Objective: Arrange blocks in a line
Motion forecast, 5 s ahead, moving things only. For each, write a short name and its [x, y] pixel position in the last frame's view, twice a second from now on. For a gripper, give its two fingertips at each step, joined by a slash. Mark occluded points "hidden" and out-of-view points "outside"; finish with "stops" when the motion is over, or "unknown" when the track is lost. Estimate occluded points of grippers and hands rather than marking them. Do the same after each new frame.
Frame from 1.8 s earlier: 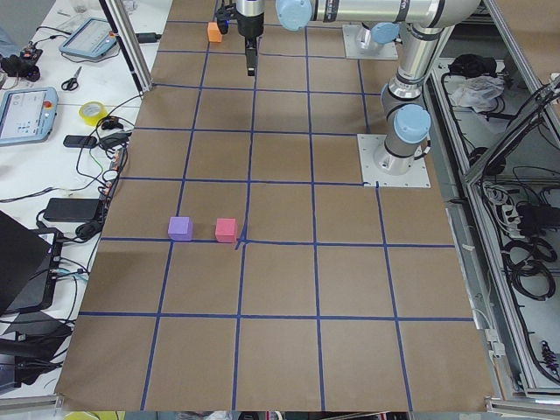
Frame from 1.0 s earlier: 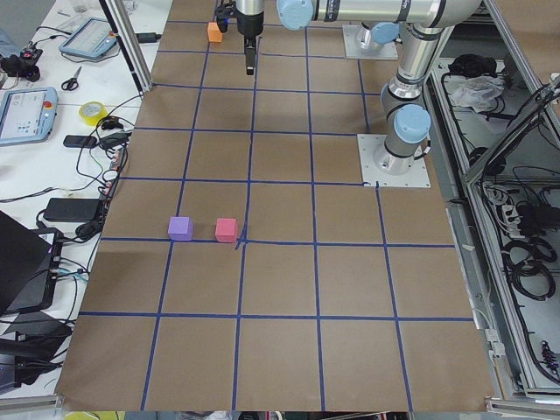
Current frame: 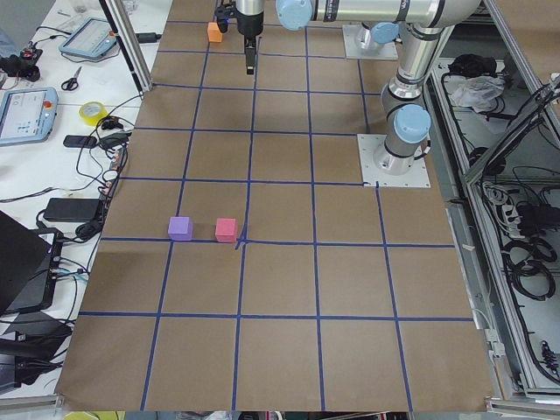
orange block: [215, 32] [215, 32] [215, 32] [215, 32] [215, 31] [215, 31] [217, 40] [218, 51] [220, 62] [224, 77] [227, 89]
robot's right gripper: [247, 2]/outside [238, 8]/outside [227, 14]/[227, 1] [220, 25]/[219, 13] [216, 34]/[215, 21] [215, 37]/[214, 27] [212, 32]/[212, 24] [214, 41]/[215, 33] [219, 69]/[221, 61] [223, 89]/[224, 81] [222, 91]/[224, 80]

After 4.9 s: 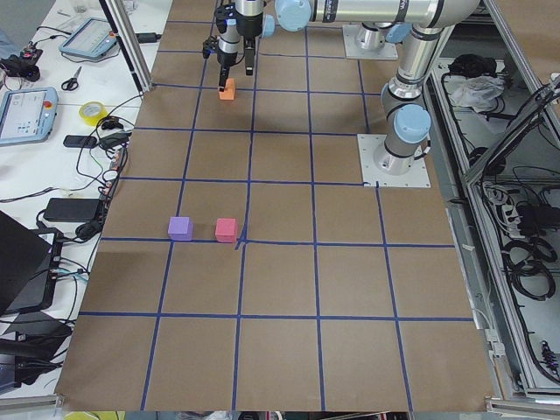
orange block: [227, 89] [227, 89] [227, 89] [227, 89] [227, 89] [227, 89] [227, 89] [227, 89] [225, 90] [219, 92] [214, 95]
robot's left gripper: [249, 75]/[249, 58] [248, 77]/[248, 60] [225, 92]/[226, 75] [206, 111]/[206, 95] [202, 101]/[203, 85] [210, 87]/[212, 72] [219, 90]/[222, 76] [223, 93]/[225, 80] [225, 98]/[227, 85] [226, 97]/[227, 89] [222, 94]/[223, 86]
robot's right gripper: [222, 92]/[225, 82] [222, 74]/[226, 62] [239, 31]/[242, 18] [267, 10]/outside [274, 4]/outside [272, 2]/outside outside outside outside outside outside

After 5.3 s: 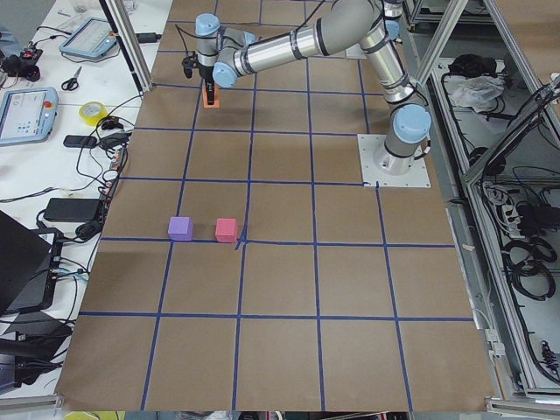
orange block: [211, 96] [201, 125] [197, 164] [193, 203] [197, 212] [200, 221] [203, 228] stops
robot's left gripper: [211, 105]/[210, 96] [201, 133]/[199, 123] [197, 177]/[198, 165] [192, 212]/[193, 198] [195, 228]/[196, 213] [199, 235]/[199, 220] [203, 237]/[203, 223] [205, 238]/[205, 223] stops

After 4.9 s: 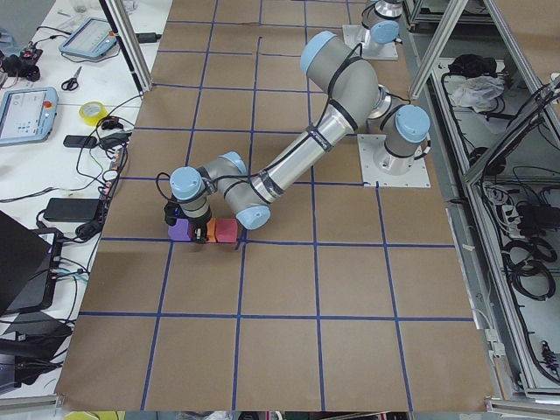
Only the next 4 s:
robot's left gripper: [206, 239]/[207, 225] [207, 240]/[209, 225] [204, 242]/[207, 224] [195, 233]/[199, 211] [194, 194]/[201, 171] [225, 134]/[229, 111] [256, 109]/[257, 87] [252, 78]/[253, 59] [258, 60]/[260, 42]

